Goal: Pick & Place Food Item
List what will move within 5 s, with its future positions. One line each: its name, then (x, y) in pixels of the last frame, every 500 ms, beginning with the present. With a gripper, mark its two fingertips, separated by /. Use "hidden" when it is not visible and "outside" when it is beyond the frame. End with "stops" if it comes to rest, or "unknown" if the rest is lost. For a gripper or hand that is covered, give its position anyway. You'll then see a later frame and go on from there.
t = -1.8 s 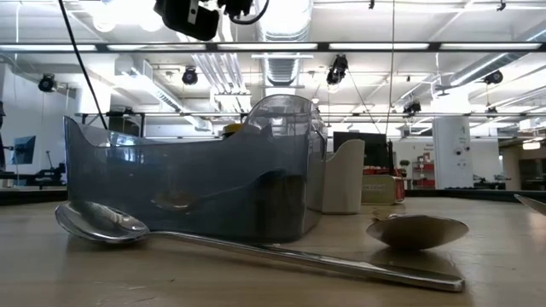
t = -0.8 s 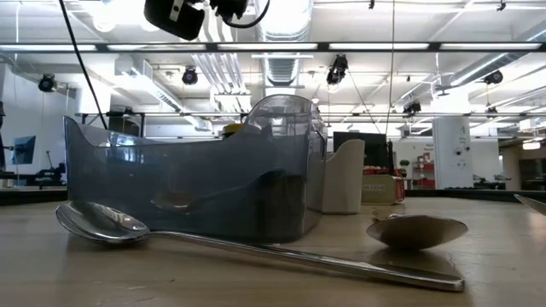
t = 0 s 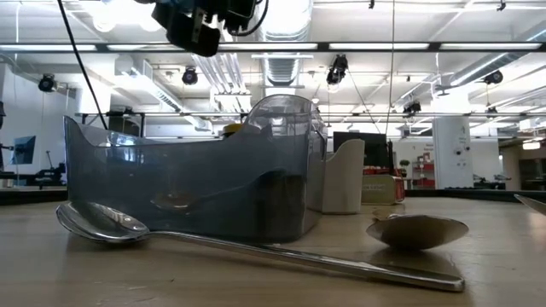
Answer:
robot's left gripper: outside outside outside outside outside outside outside outside (148, 19)/outside (121, 18)/outside (112, 15)/outside
robot's right gripper: outside outside outside outside outside outside outside outside outside (211, 58)/(213, 61) (212, 141)/(214, 143)

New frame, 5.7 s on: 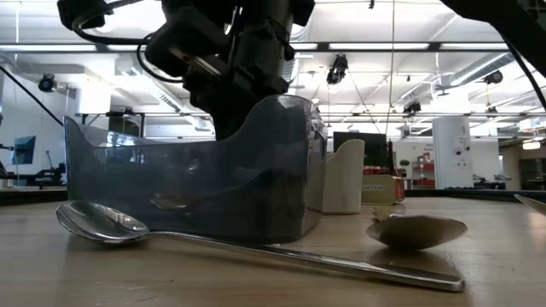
robot's left gripper: (112, 16)/outside (114, 15)/outside (114, 15)/outside (124, 36)/outside (174, 79)/(187, 52) (188, 132)/(201, 123) (204, 155)/(213, 153) (203, 176)/(210, 176) (206, 186)/(211, 186) (193, 182)/(197, 182) (195, 128)/(201, 123)
robot's right gripper: (229, 175)/(232, 176) (229, 184)/(237, 188) (192, 146)/(228, 166) (200, 49)/(231, 77) outside outside outside outside stops

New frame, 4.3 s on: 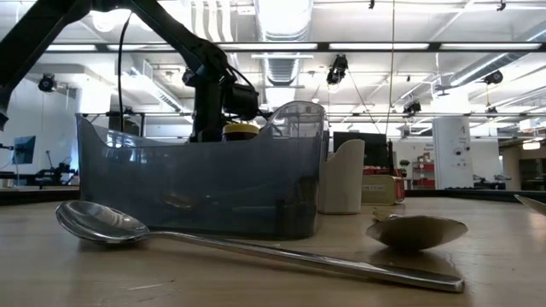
small clear spice jar: hidden hidden (235, 55) (252, 50) (277, 65) (286, 107) hidden hidden hidden hidden hidden
robot's left gripper: (201, 185)/(205, 185) (193, 153)/(198, 151) (213, 87)/(219, 78) (246, 50)/(253, 35) (270, 71)/(277, 56) (291, 111)/(292, 103) (276, 144)/(270, 141) (265, 169)/(259, 168) (270, 170)/(263, 168) (269, 170)/(263, 168) (267, 171)/(258, 168)

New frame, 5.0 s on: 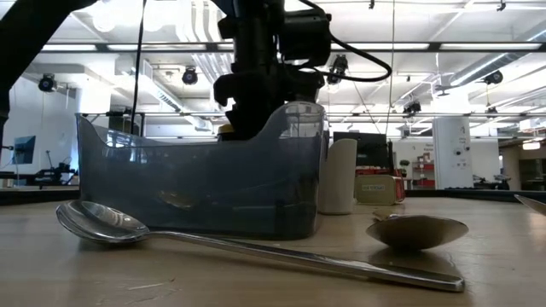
yellow and blue snack packet: hidden hidden hidden hidden hidden hidden hidden hidden (197, 127) (234, 79) (262, 64)
robot's left gripper: (267, 171)/(258, 168) (271, 136)/(265, 128) (245, 84)/(253, 67) (175, 156)/(194, 149) (183, 169)/(201, 162) (182, 180)/(200, 172) (190, 176)/(191, 175) (188, 158)/(188, 158) (199, 109)/(199, 109) (236, 51)/(236, 51) (255, 35)/(255, 35)

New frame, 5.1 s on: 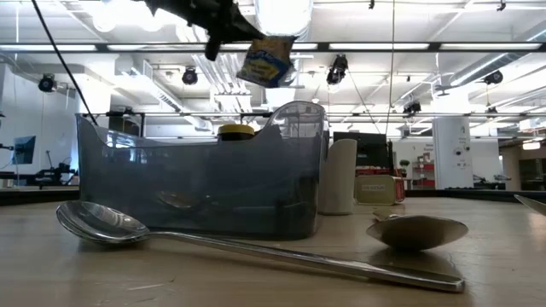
yellow and blue snack packet: (267, 61) (305, 97) (314, 133) hidden hidden hidden hidden hidden hidden hidden hidden
robot's left gripper: (261, 38)/(261, 38) (297, 76)/(297, 76) (313, 108)/(313, 108) (311, 110)/(311, 110) (307, 136)/(307, 136) (303, 139)/(303, 139) (307, 118)/(307, 118) (296, 140)/(296, 140) (301, 134)/(301, 134) (297, 135)/(297, 138) (292, 108)/(297, 113)

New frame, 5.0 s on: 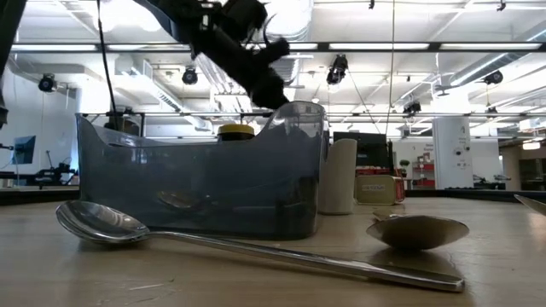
robot's left gripper: (292, 108)/(297, 113) (312, 87)/(312, 86) (327, 115)/(327, 115) (318, 151)/(318, 151) (301, 161)/(301, 161) (310, 136)/(310, 136) (250, 108)/(256, 99) (163, 142)/(174, 141) (146, 173)/(156, 177) (147, 179)/(150, 183) (137, 203)/(135, 208)

